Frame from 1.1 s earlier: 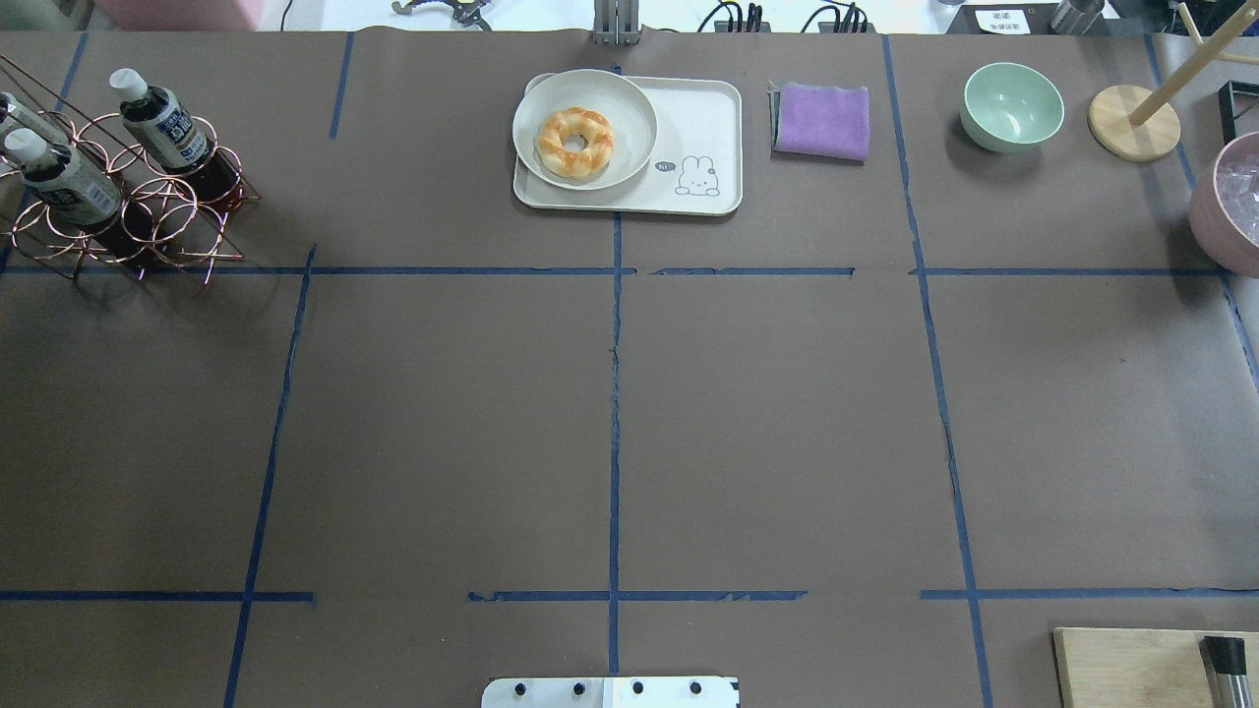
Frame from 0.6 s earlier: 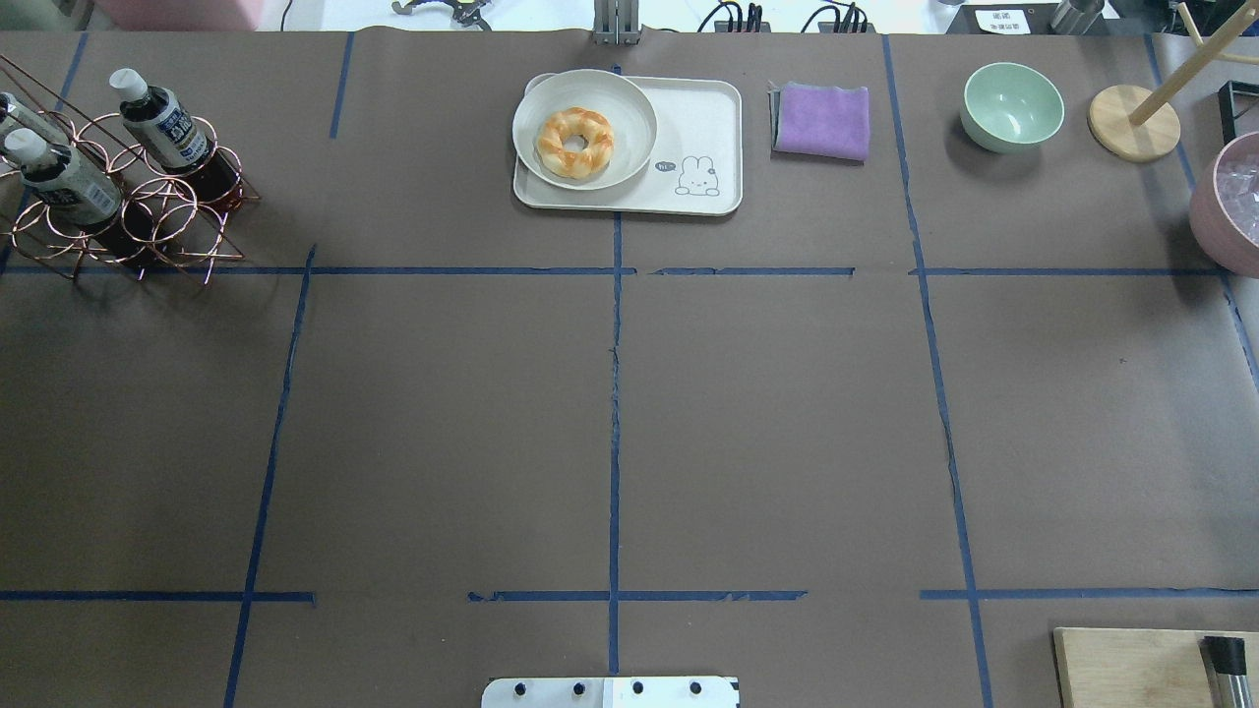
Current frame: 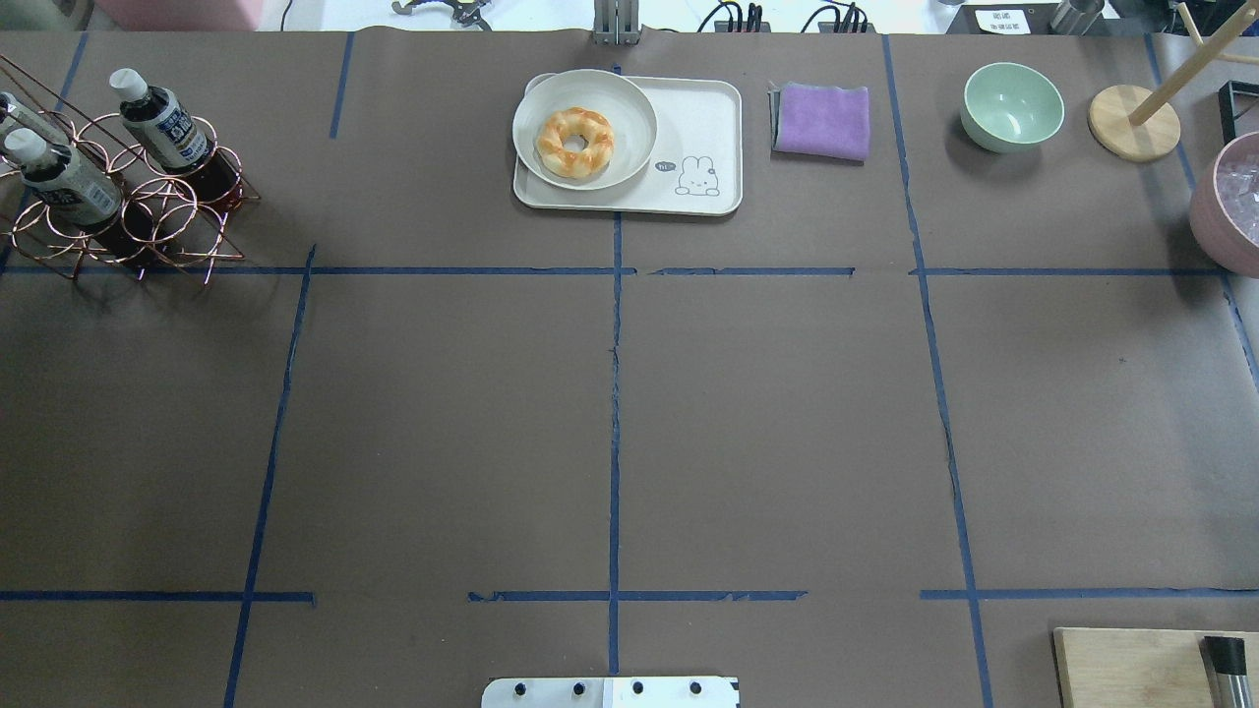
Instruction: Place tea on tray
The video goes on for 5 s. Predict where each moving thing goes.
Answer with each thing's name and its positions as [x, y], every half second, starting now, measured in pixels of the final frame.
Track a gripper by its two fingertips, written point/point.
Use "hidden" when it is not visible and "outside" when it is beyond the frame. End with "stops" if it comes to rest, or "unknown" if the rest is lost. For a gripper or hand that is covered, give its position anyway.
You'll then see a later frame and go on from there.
robot's left gripper: outside outside outside outside outside outside outside outside/[34, 132] outside/[59, 138] [3, 134]/[69, 144] [14, 134]/[71, 142]

